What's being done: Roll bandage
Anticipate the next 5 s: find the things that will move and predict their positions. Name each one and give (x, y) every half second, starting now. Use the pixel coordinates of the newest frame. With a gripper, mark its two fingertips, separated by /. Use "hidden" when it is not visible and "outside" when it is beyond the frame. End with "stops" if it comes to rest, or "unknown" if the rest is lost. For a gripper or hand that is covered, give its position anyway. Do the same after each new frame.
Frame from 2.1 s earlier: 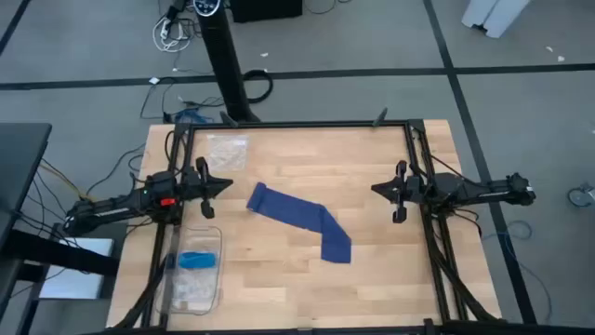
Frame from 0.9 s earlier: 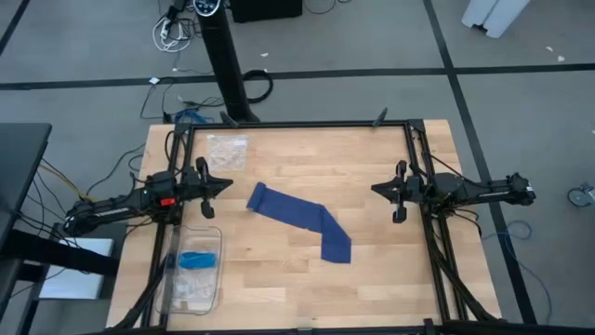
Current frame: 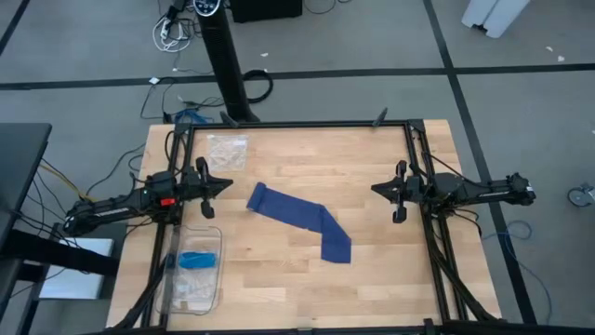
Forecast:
robot's right gripper: (371, 188)/(371, 186) (371, 188)/(371, 186) (372, 185)/(372, 183) (378, 183)/(378, 182) (366, 203)/(366, 202) (349, 234)/(348, 229) (333, 265)/(333, 259) (323, 257)/(323, 252) (324, 255)/(324, 253) (326, 253)/(326, 253) (340, 215)/(341, 215)

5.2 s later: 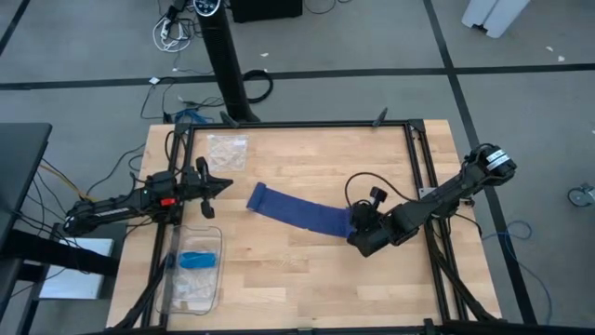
robot's left gripper: (233, 182)/(234, 183) (232, 180)/(233, 181) (227, 174)/(227, 174) (225, 182)/(224, 183) (238, 197)/(238, 197) (266, 202)/(266, 204) (255, 196)/(258, 199) (253, 201)/(254, 209) (253, 202)/(254, 210) (252, 198)/(253, 204) (256, 194)/(256, 194)
robot's right gripper: (352, 209)/(352, 209) (374, 215)/(375, 214) (372, 221)/(374, 217) (334, 234)/(334, 234) (327, 228)/(327, 228) (328, 228)/(328, 228) (331, 230)/(332, 230) (331, 232)/(331, 232) (328, 232)/(328, 232) stops

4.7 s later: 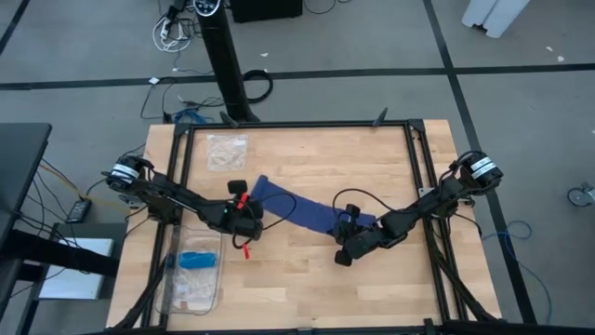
blue bandage: (311, 213) (313, 213) (317, 218) (319, 222) (319, 226) (319, 230) (319, 231) (319, 231) (318, 232) (314, 241) (312, 244)
robot's left gripper: (253, 197)/(253, 198) (263, 197)/(263, 197) (274, 218)/(274, 218) (275, 222)/(275, 222) (277, 224)/(277, 224) (278, 223)/(278, 223) (278, 225)/(278, 225) (280, 224)/(280, 224) (289, 229)/(289, 229) (284, 225)/(284, 225) (279, 228)/(279, 229)
robot's right gripper: (328, 232)/(328, 231) (321, 228)/(321, 227) (308, 212)/(308, 212) (311, 203)/(311, 203) (303, 216)/(303, 216) (305, 242)/(305, 241) (305, 235)/(305, 233) (306, 226)/(306, 225) stops

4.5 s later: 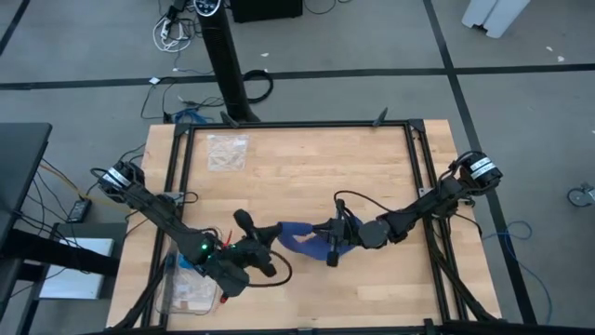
robot's left gripper: (284, 225)/(284, 225) (279, 228)/(279, 229) (281, 228)/(282, 229) (283, 227)/(283, 228) (280, 224)/(281, 226) (275, 231)/(275, 232) (278, 231)/(279, 232) (277, 231)/(278, 233) (271, 232)/(274, 239) (261, 234)/(264, 240) (263, 248)/(264, 249)

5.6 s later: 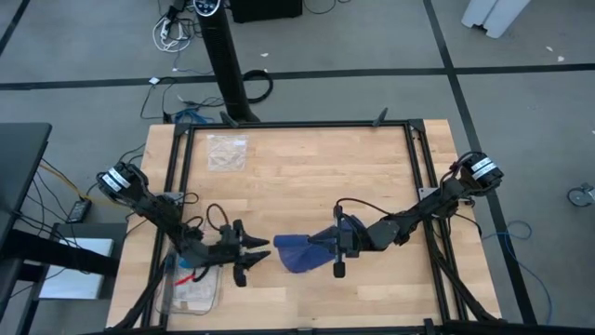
blue bandage: (307, 250) (307, 250) (306, 248) (303, 241) (300, 235) (296, 228) (289, 223) (284, 222) (278, 223) stops
robot's left gripper: (269, 243)/(270, 253) (276, 240)/(276, 252) (279, 239)/(279, 250) (285, 244)/(285, 249) (279, 238)/(279, 239) (273, 221)/(274, 223) (266, 204)/(266, 205) (260, 200)/(261, 201) (258, 201)/(259, 202) (258, 200)/(259, 201) (257, 194)/(258, 195)
robot's right gripper: (306, 240)/(306, 240) (306, 241)/(306, 241) (306, 242)/(306, 242) (306, 244)/(306, 244) (307, 230)/(307, 228) (312, 231)/(312, 229) (323, 230)/(323, 229) (327, 245)/(326, 242) (320, 248)/(319, 244) (316, 248)/(316, 247) (310, 255)/(310, 254)

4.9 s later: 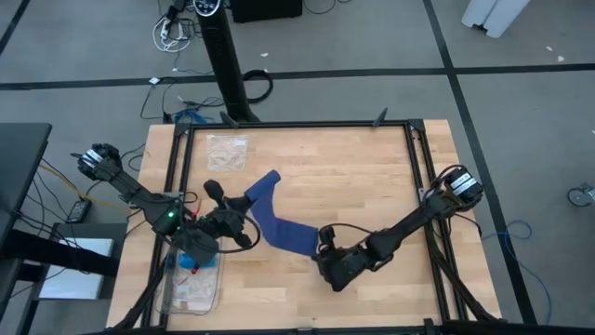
blue bandage: (272, 221) (284, 222) (280, 201) (271, 179) (271, 186) (276, 199) (280, 201) (280, 199) (281, 198) (283, 198) (285, 209)
robot's left gripper: (256, 195)/(257, 196) (263, 206)/(263, 207) (264, 169)/(264, 170) (257, 166)/(257, 167) (257, 177)/(258, 178) (259, 188)/(260, 190) (261, 188)/(261, 189) (263, 193)/(263, 194) (262, 193)/(263, 194) (261, 191)/(262, 193) (260, 187)/(261, 188)
robot's right gripper: (312, 256)/(312, 256) (321, 248)/(321, 248) (326, 243)/(326, 237) (317, 244)/(317, 236) (314, 237)/(313, 230) (312, 224)/(310, 215) (313, 229)/(311, 216) (307, 225)/(305, 212) (308, 230)/(306, 217) (309, 233)/(307, 225) (314, 249)/(314, 248)

